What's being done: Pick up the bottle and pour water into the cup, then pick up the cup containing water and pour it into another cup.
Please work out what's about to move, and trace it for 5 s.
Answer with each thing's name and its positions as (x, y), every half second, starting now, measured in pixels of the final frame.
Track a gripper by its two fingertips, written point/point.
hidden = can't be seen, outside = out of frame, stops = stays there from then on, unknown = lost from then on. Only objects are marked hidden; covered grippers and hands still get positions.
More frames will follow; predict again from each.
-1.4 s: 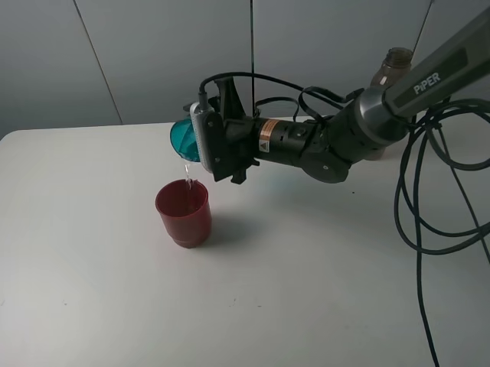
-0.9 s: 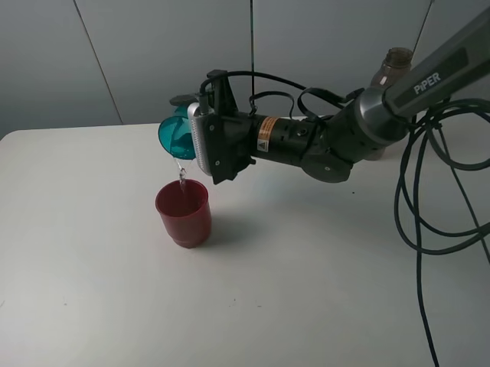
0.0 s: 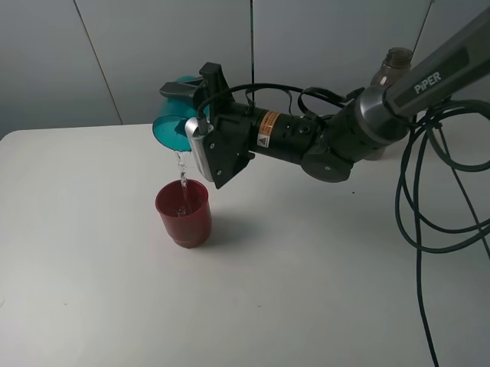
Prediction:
teal translucent cup: (177, 115) (176, 111) (184, 103) (222, 95) (259, 111) (265, 137) (266, 143) stops
black robot gripper: (182, 125)/(161, 91) (182, 119)/(155, 89) (179, 116)/(173, 83) (201, 113)/(228, 86) (236, 122)/(270, 109) (243, 142)/(275, 134) (245, 147)/(277, 139) (244, 151)/(279, 136) outside outside outside

